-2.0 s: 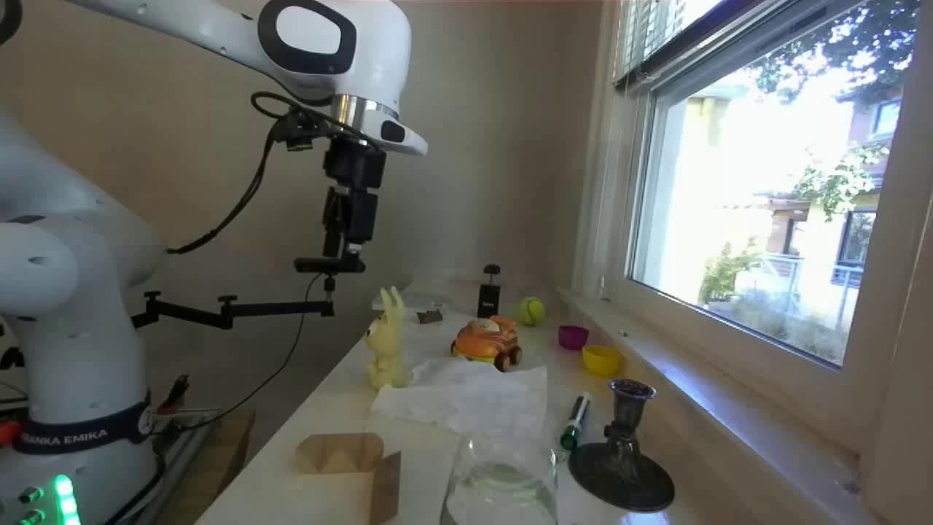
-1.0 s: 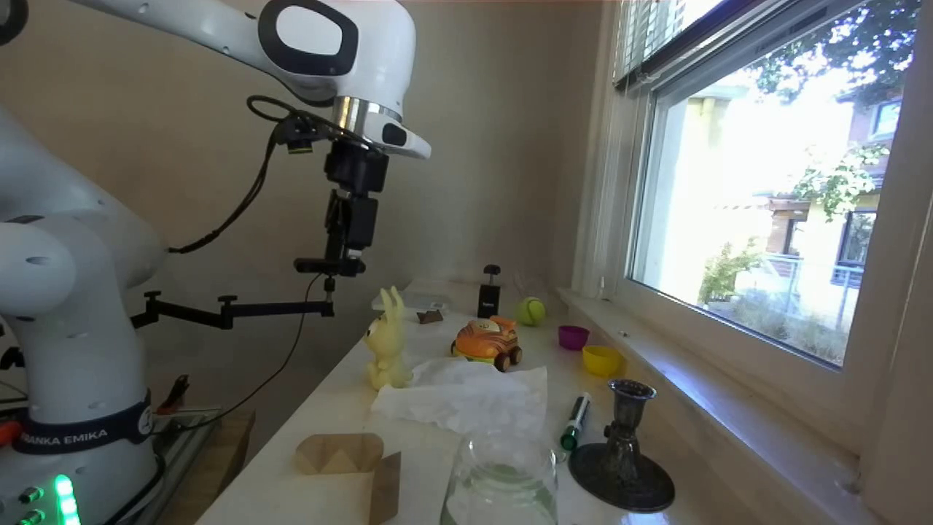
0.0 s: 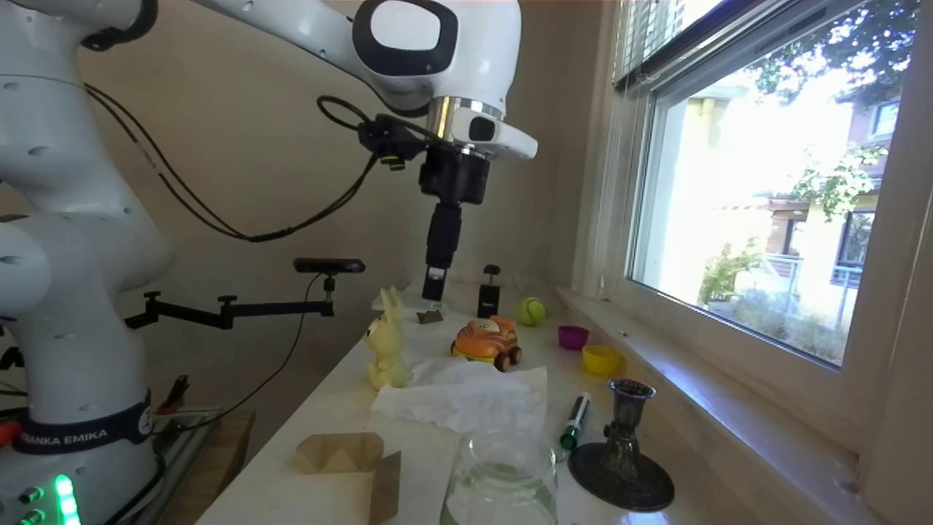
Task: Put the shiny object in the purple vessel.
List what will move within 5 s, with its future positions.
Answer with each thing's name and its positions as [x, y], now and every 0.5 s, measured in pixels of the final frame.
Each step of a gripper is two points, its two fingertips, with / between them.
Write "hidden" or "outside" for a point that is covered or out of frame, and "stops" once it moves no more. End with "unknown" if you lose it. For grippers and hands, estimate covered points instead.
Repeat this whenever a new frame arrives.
gripper: [430, 299]/[434, 287] [429, 340]/[453, 322] [470, 385]/[492, 357] [508, 404]/[510, 373] [506, 411]/[504, 380] [518, 421]/[514, 387] [540, 432]/[527, 393] [544, 462]/[530, 423] [562, 470]/[546, 431] [571, 465]/[555, 433] [571, 465]/[554, 431]

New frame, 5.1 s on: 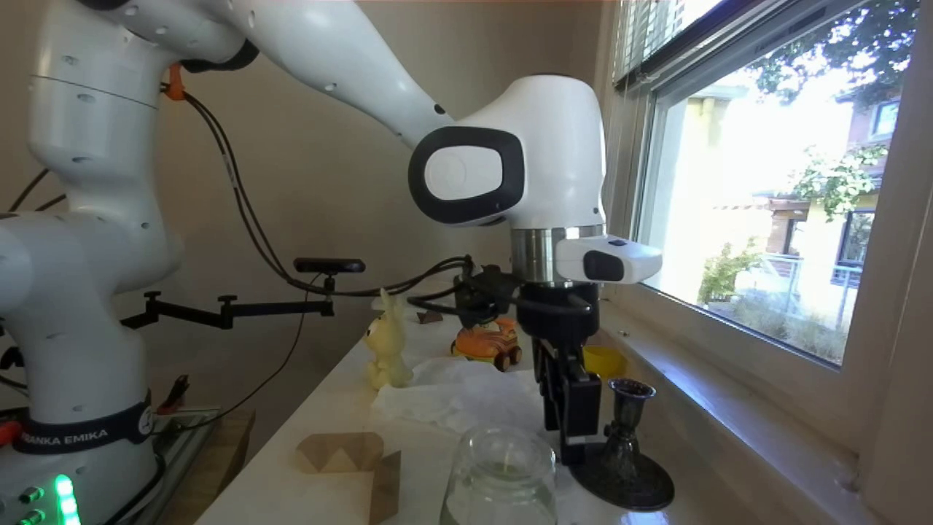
gripper: [570, 464]/[554, 433] [569, 469]/[552, 436] [566, 472]/[554, 447] [564, 472]/[555, 452] [561, 467]/[555, 455] [587, 379]/[580, 372] [603, 312]/[594, 309] [592, 295]/[584, 293] [575, 281]/[567, 279] [561, 285]/[554, 283] [563, 301]/[556, 299]

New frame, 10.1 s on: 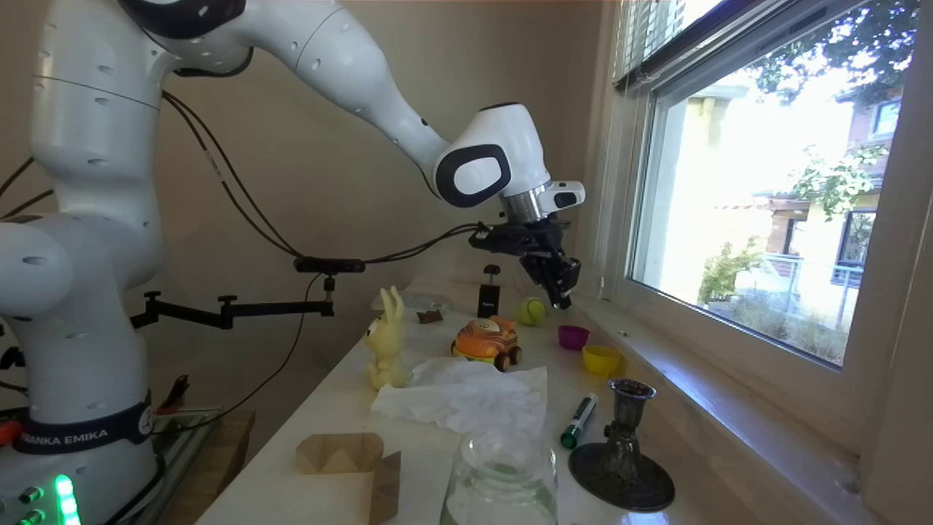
gripper: [565, 308]/[558, 306] [565, 308]/[558, 306] [575, 303]/[567, 301] [580, 302]/[573, 300] [578, 302]/[570, 300] [577, 301]/[566, 299] [577, 305]/[550, 297] [577, 323]/[539, 316] stops

